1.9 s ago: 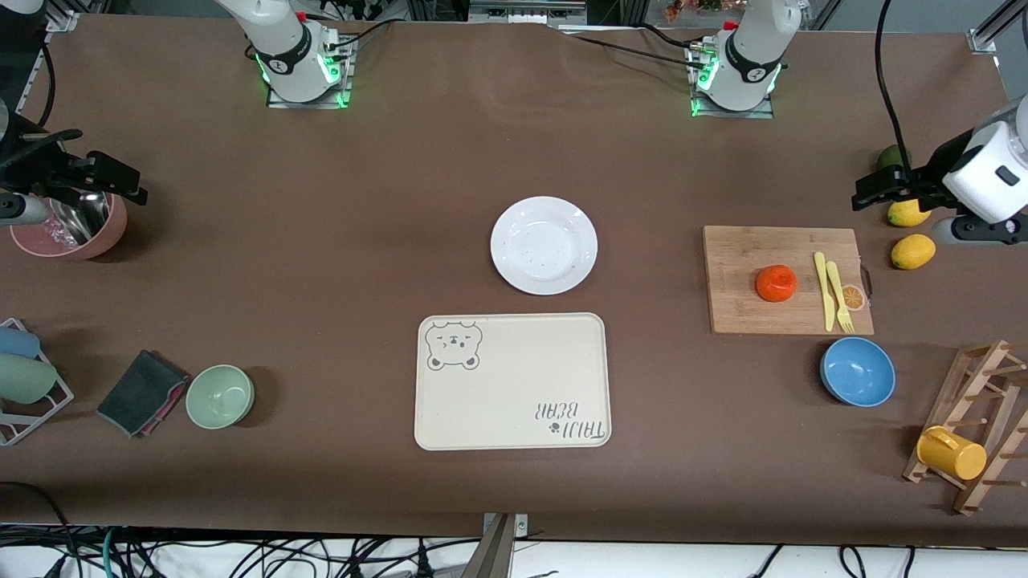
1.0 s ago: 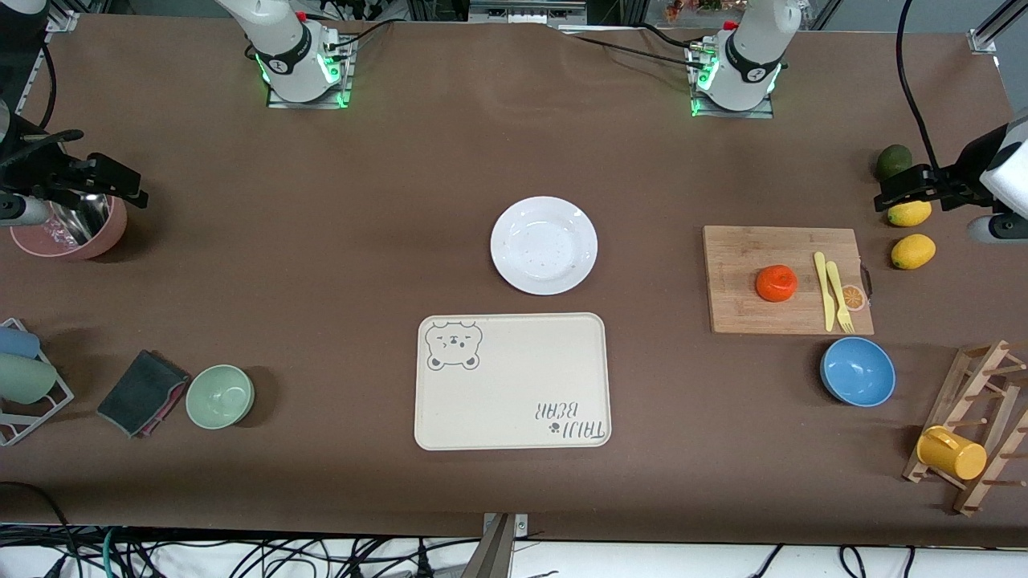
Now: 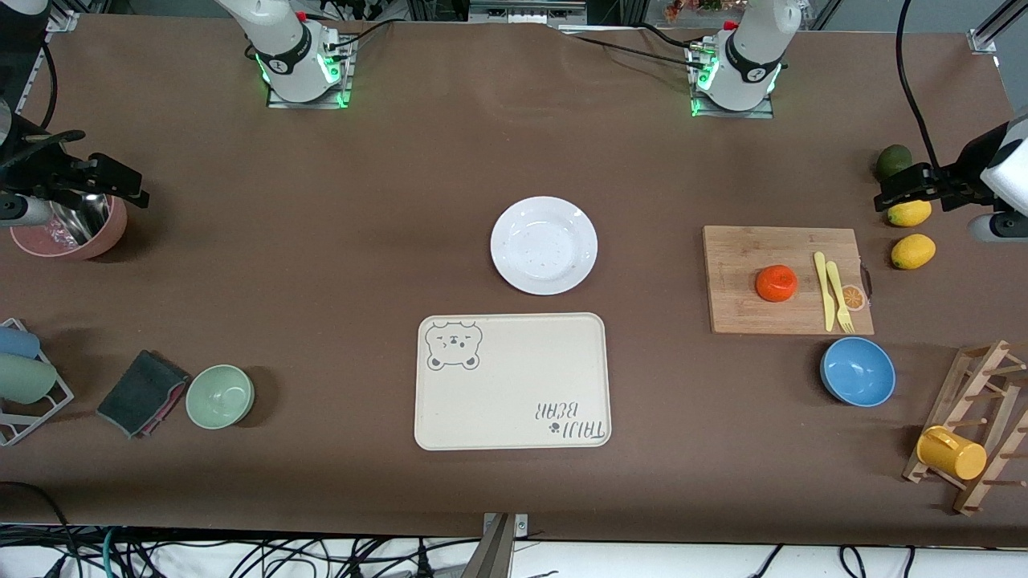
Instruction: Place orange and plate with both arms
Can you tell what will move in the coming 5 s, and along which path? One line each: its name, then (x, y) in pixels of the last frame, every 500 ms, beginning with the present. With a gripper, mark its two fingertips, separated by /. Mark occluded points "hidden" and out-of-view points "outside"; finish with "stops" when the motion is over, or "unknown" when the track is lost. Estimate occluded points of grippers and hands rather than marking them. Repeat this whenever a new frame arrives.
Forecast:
orange: (776, 283) (776, 283) (776, 283) (776, 283) (776, 283) (776, 283) (776, 283) (776, 283) (774, 283) (774, 284) (734, 285)
robot's left gripper: (878, 204)/(940, 204) (879, 205)/(941, 204) (845, 236)/(900, 235) (816, 264)/(866, 263) (781, 281)/(825, 279) (764, 279)/(806, 278) (758, 280)/(799, 279) (756, 285)/(796, 284) (756, 286)/(790, 286) (757, 287)/(788, 287) (719, 291)/(750, 294)

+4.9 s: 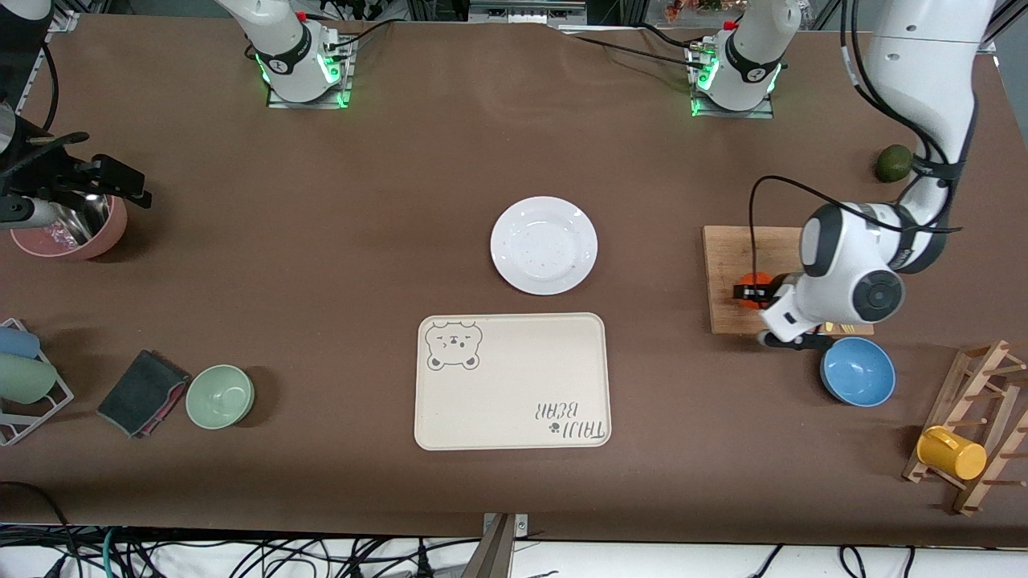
orange: (753, 291) (668, 265) (588, 236) (548, 226) (542, 233) stops
robot's left gripper: (738, 293)/(769, 295) (653, 274)/(684, 277) (572, 239)/(604, 239) (524, 233)/(553, 231) (526, 242)/(561, 238) (551, 260)/(591, 250) (660, 303)/(704, 292) (775, 322)/(821, 315) (834, 309)/(883, 302) (842, 292)/(894, 287) (868, 231)/(932, 234)
robot's right gripper: (85, 205)/(146, 202) (86, 204)/(147, 201) (87, 203)/(147, 200) (87, 203)/(147, 200) (87, 203)/(147, 200) (94, 205)/(154, 201) (176, 208)/(225, 202) (310, 241)/(342, 238) (413, 265)/(443, 262) (458, 270)/(487, 264) (481, 268)/(510, 262)

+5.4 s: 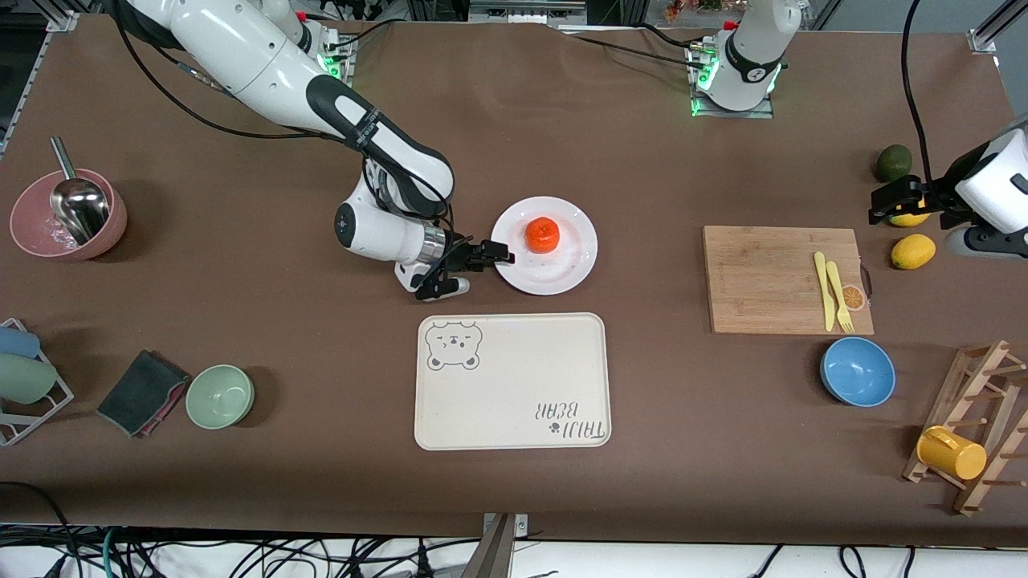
orange: (541, 234) (541, 234) (541, 234) (543, 235) (545, 237) (548, 238) (541, 274) (533, 313) (527, 347) (527, 352) (527, 356)
white round plate: (543, 244) (543, 244) (543, 244) (544, 245) (546, 246) (548, 247) (540, 285) (531, 325) (524, 360) (523, 365) (522, 369)
robot's right gripper: (482, 268)/(511, 260) (487, 269)/(515, 260) (488, 270)/(512, 259) (501, 265)/(509, 260) (506, 260)/(509, 258) (508, 260)/(509, 259) (513, 272)/(514, 271) (476, 332)/(477, 331) (479, 367)/(480, 367) (478, 372)/(479, 372) (470, 376)/(485, 367)

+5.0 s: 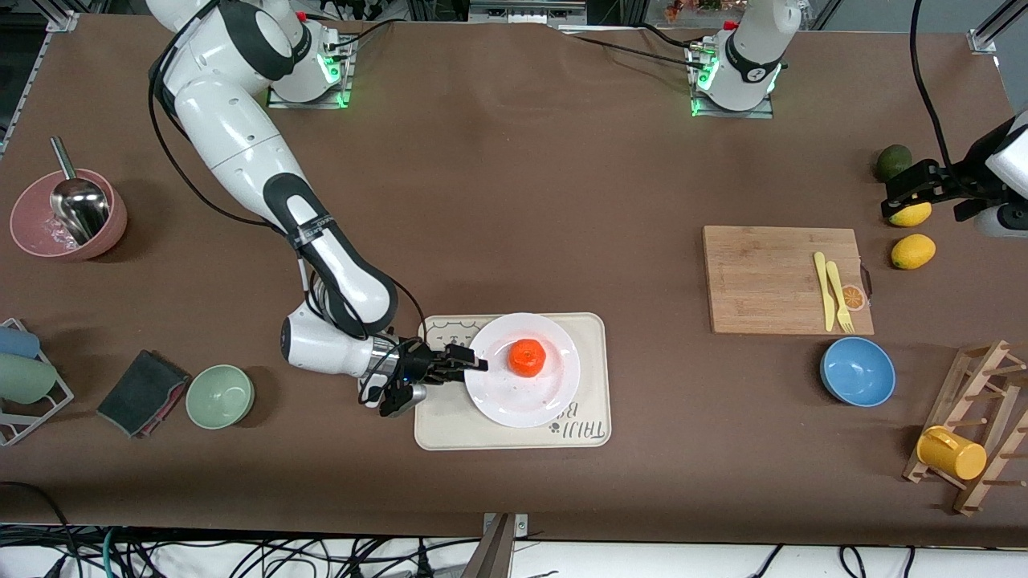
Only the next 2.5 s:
robot's right gripper: (468, 377)/(485, 366) (447, 387)/(476, 362) (359, 364)/(393, 331) (197, 296)/(246, 264) (119, 213)/(189, 202) (92, 228)/(150, 229)

